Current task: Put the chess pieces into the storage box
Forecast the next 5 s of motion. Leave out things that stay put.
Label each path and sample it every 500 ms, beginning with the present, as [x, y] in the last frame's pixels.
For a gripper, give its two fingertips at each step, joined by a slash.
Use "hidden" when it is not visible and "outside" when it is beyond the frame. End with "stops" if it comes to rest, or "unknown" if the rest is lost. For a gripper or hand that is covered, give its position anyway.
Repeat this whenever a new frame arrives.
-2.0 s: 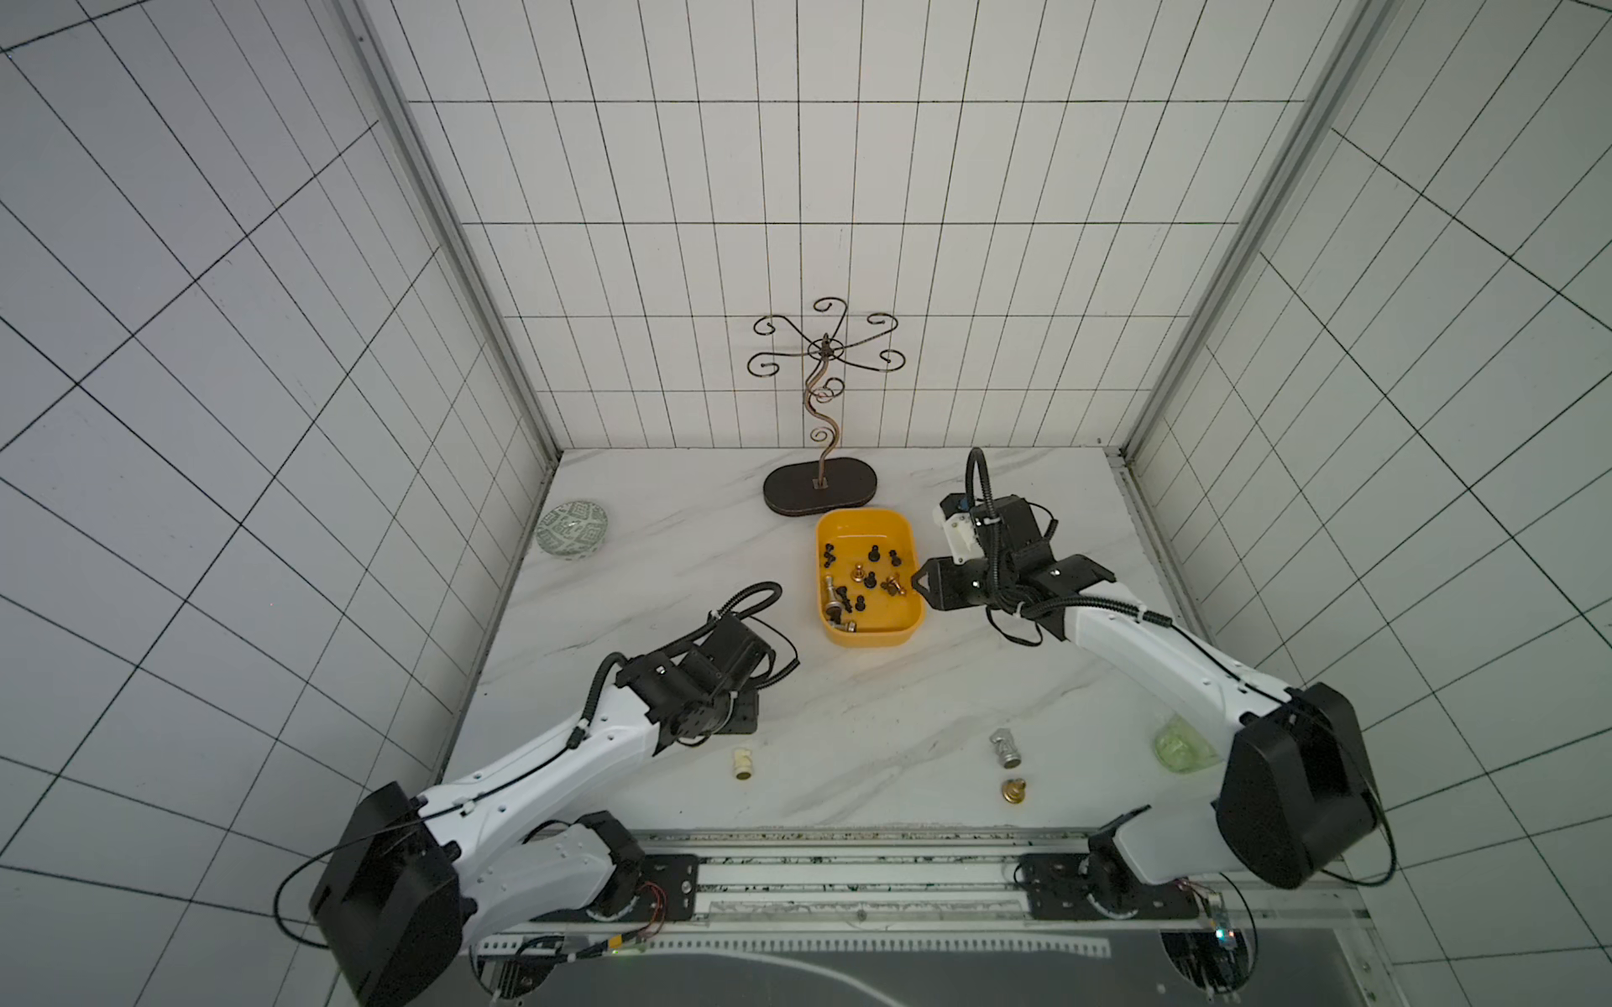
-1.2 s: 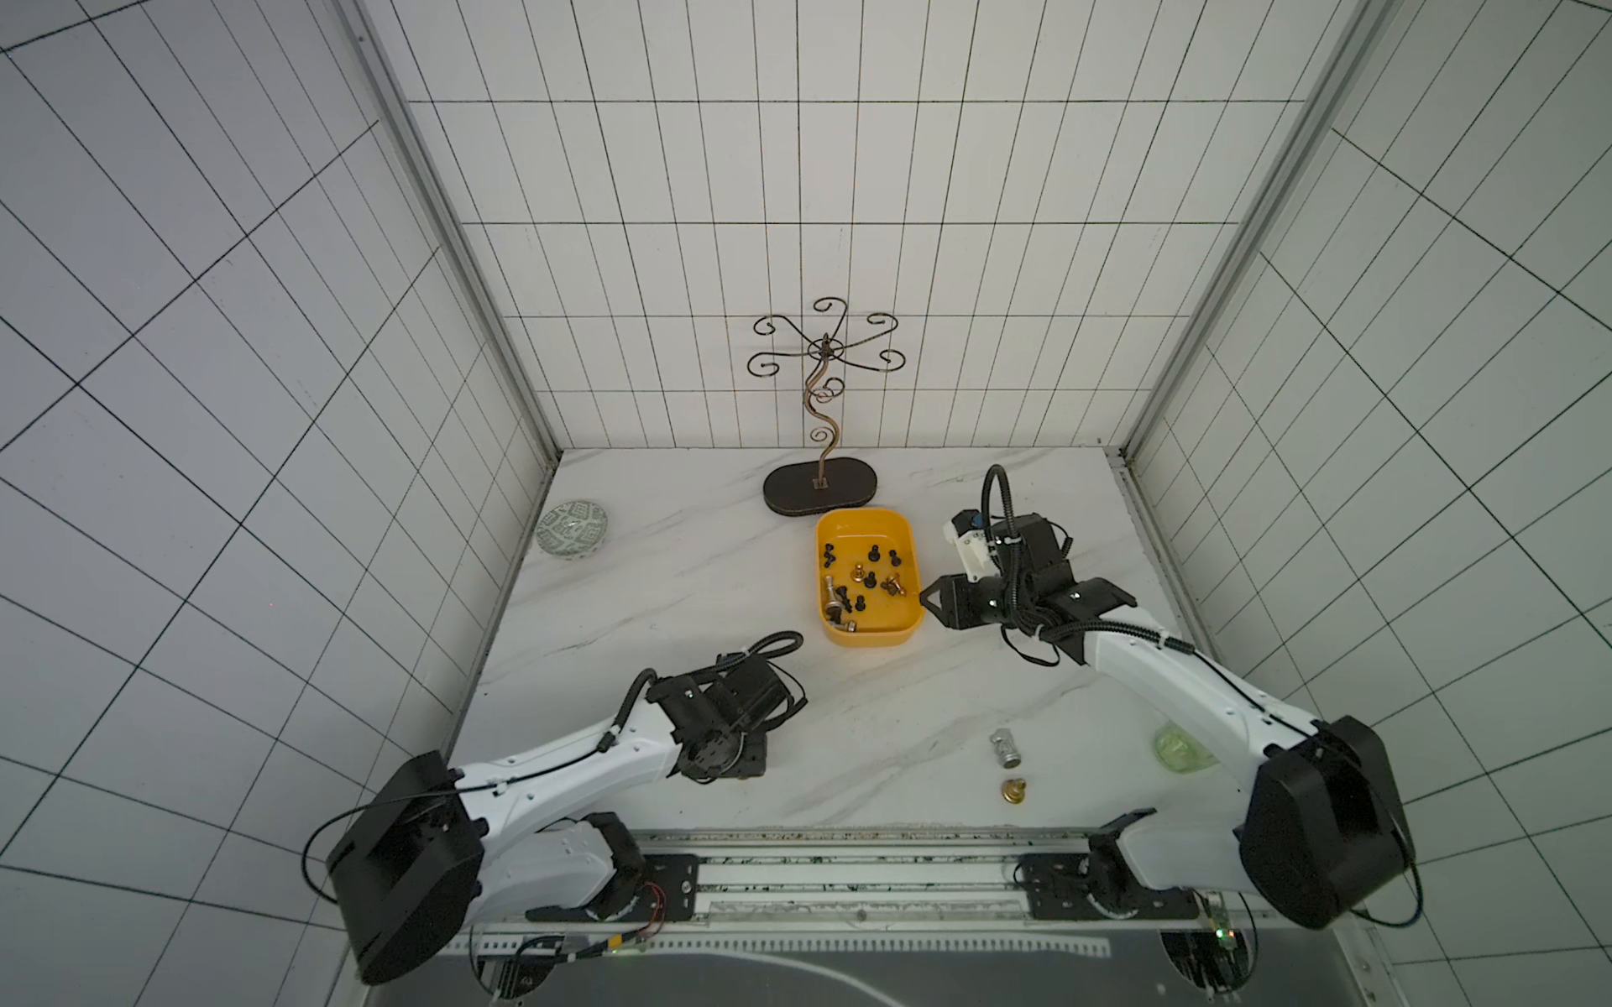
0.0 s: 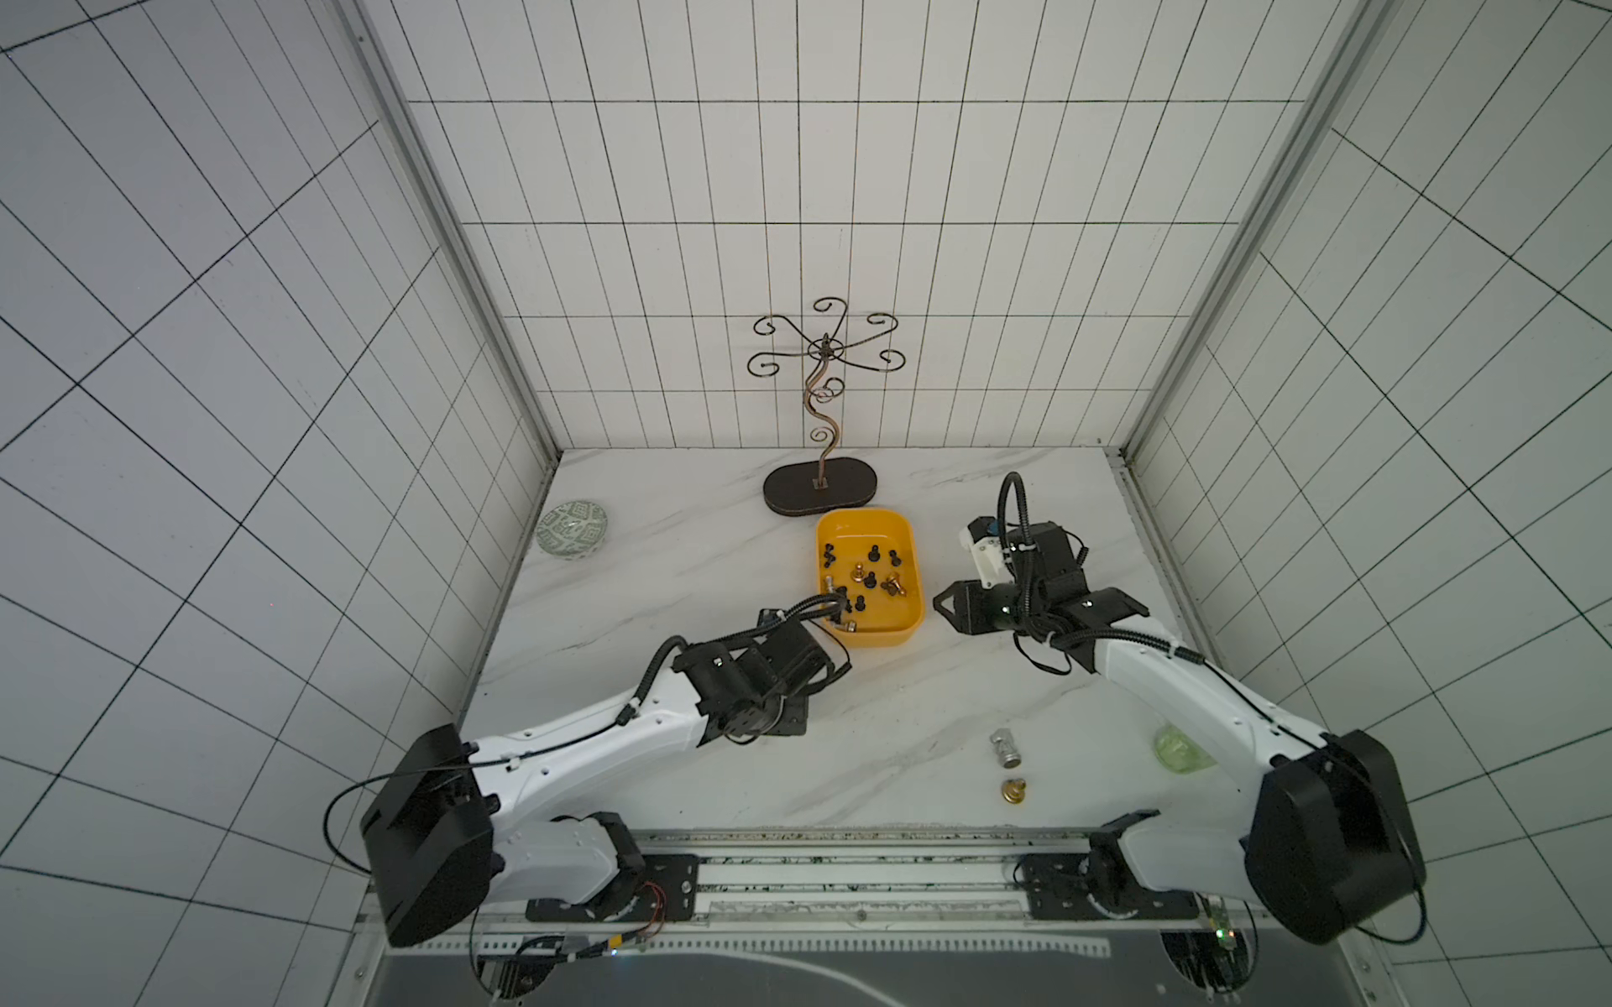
left gripper: [783, 723]/[798, 723] [829, 623]/[844, 624] [850, 562]/[865, 564] [849, 550]/[866, 553] [851, 548]/[873, 552] [860, 560]/[886, 565] [868, 580]/[888, 591] [849, 584]/[854, 609] stops
right gripper: [932, 597]/[942, 614] [945, 598]/[955, 616] [955, 602]/[965, 620] [961, 607]/[971, 625] [965, 608]/[975, 626] [973, 616]/[983, 634] [980, 647]/[989, 666] [972, 705]/[982, 723] [983, 731]/[1005, 741] [989, 743]/[1013, 749] [984, 724]/[1000, 731]

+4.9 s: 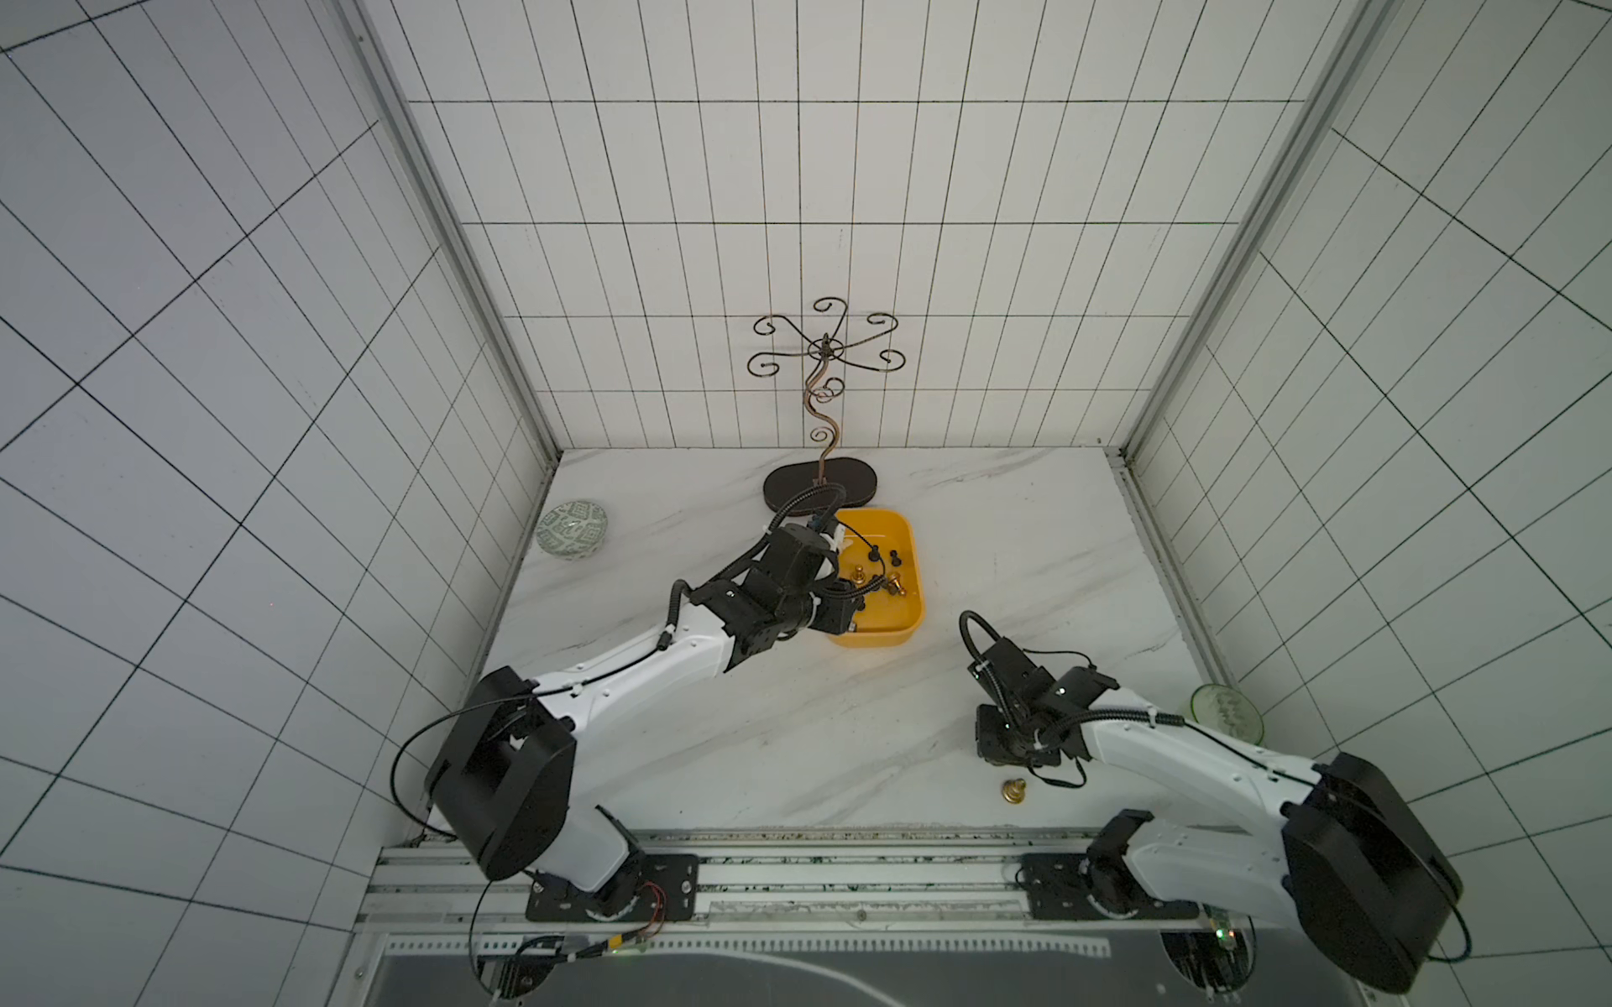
silver chess piece: hidden [912, 662] [892, 660] hidden hidden hidden hidden hidden hidden hidden [874, 589]
left gripper: [859, 589]/[854, 619] [821, 594]/[814, 624] [806, 599]/[796, 632] [804, 609]/[794, 642] [801, 624]/[790, 657] [800, 630]/[788, 663] [798, 632]/[788, 665] [798, 632]/[788, 665] [796, 632]/[786, 665] [804, 640]/[791, 672] [811, 647]/[797, 680]
right gripper: [992, 743]/[1010, 748] [927, 602]/[932, 622] [892, 561]/[897, 579] [897, 623]/[905, 643] [890, 657]/[898, 679] [891, 663]/[901, 683] [889, 661]/[898, 674] [885, 643]/[893, 658] [867, 582]/[875, 595] [874, 551]/[882, 566] [882, 519]/[889, 538]

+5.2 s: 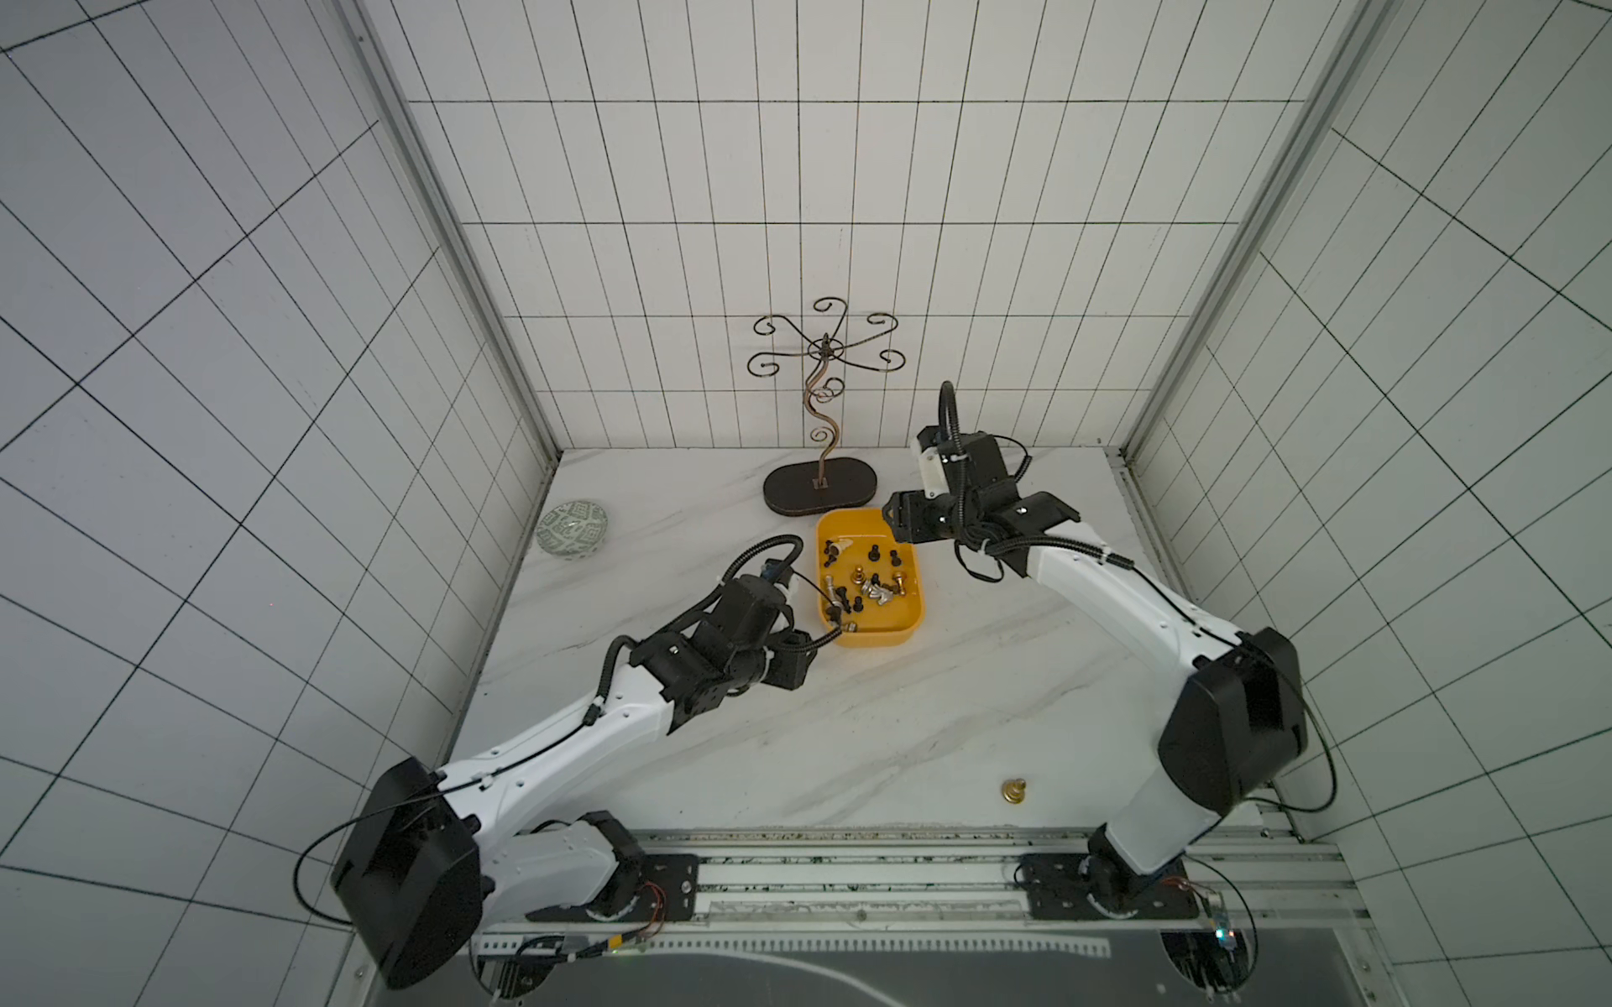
gold chess piece: [1012, 790] [1012, 790] [1012, 790] hidden hidden hidden [1003, 680] hidden hidden hidden [864, 536]
left gripper: [814, 650]/[798, 682] [898, 707]/[878, 739] [991, 771]/[966, 798] [1035, 793]/[1009, 821] [1028, 792]/[1010, 813] [1019, 769]/[1007, 784] [980, 654]/[968, 668] [892, 558]/[881, 568] [868, 538]/[852, 548] [843, 526]/[825, 542] [781, 521]/[775, 542]
right gripper: [884, 509]/[892, 529] [967, 537]/[975, 558] [1015, 565]/[1024, 585] [1025, 566]/[1035, 587] [1028, 568]/[1038, 588] [1030, 570]/[1040, 591] [1027, 578]/[1037, 598] [1023, 584]/[1033, 604] [1020, 587]/[1030, 607] [1022, 580]/[1032, 603] [1028, 571]/[1044, 596]

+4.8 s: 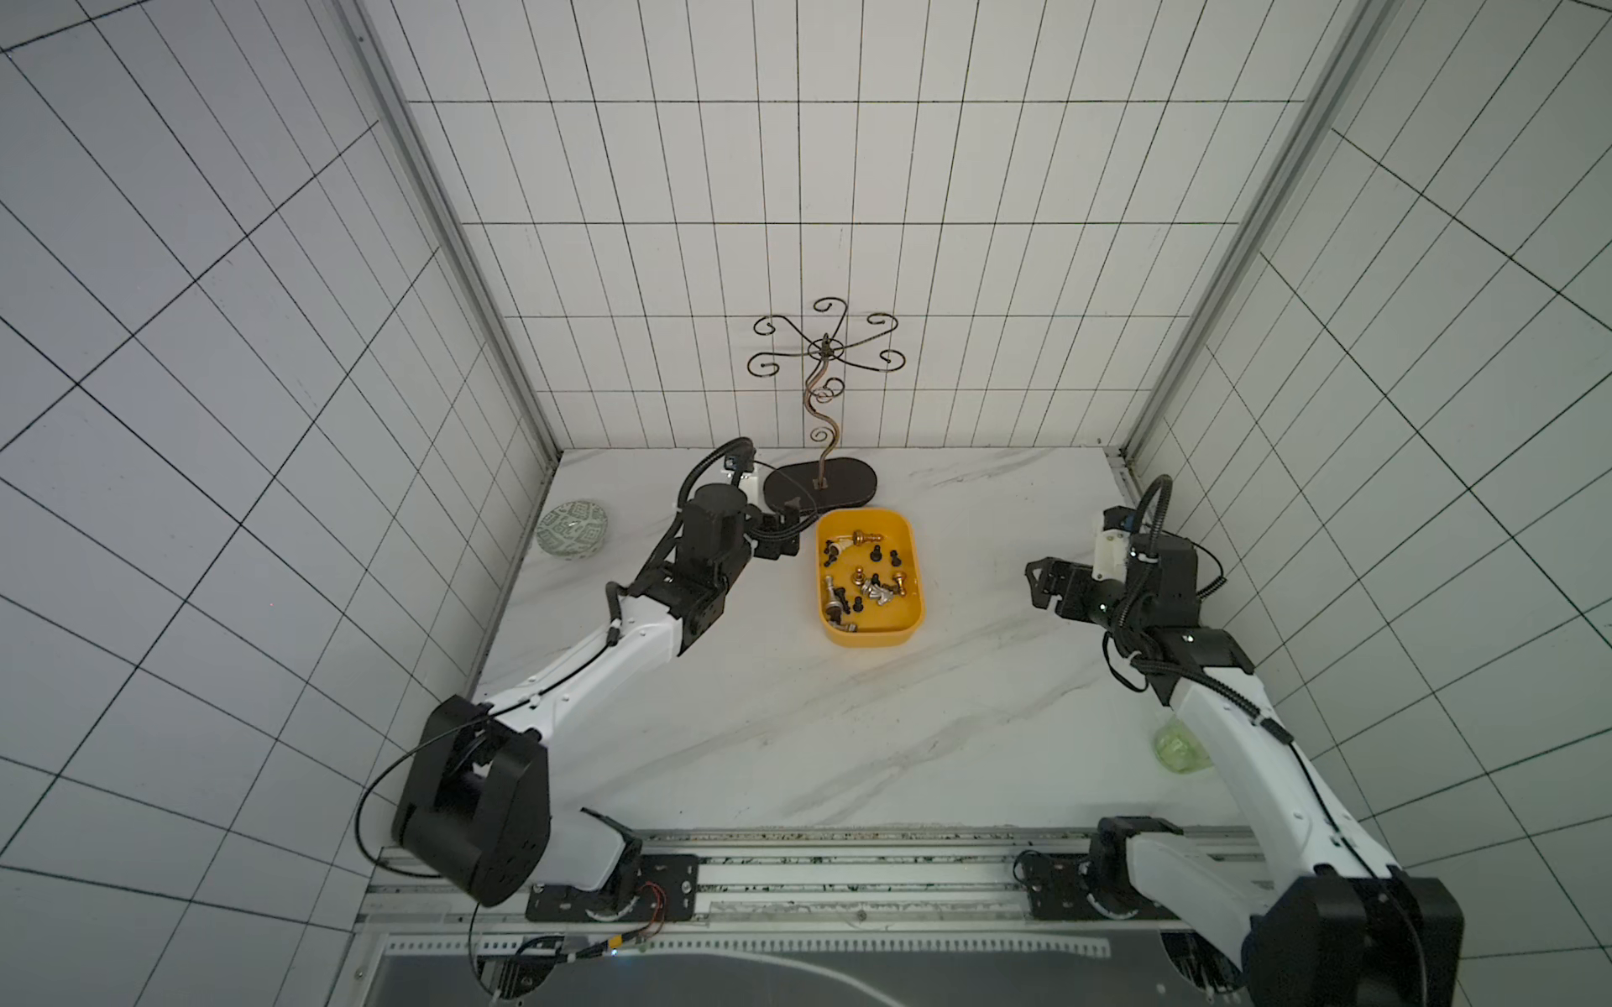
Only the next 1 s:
left gripper: [809, 514]/[793, 536] [740, 532]/[747, 551] [672, 551]/[701, 566]
right gripper: [1025, 569]/[1035, 597] [1033, 575]/[1057, 596] [1042, 582]/[1079, 595]

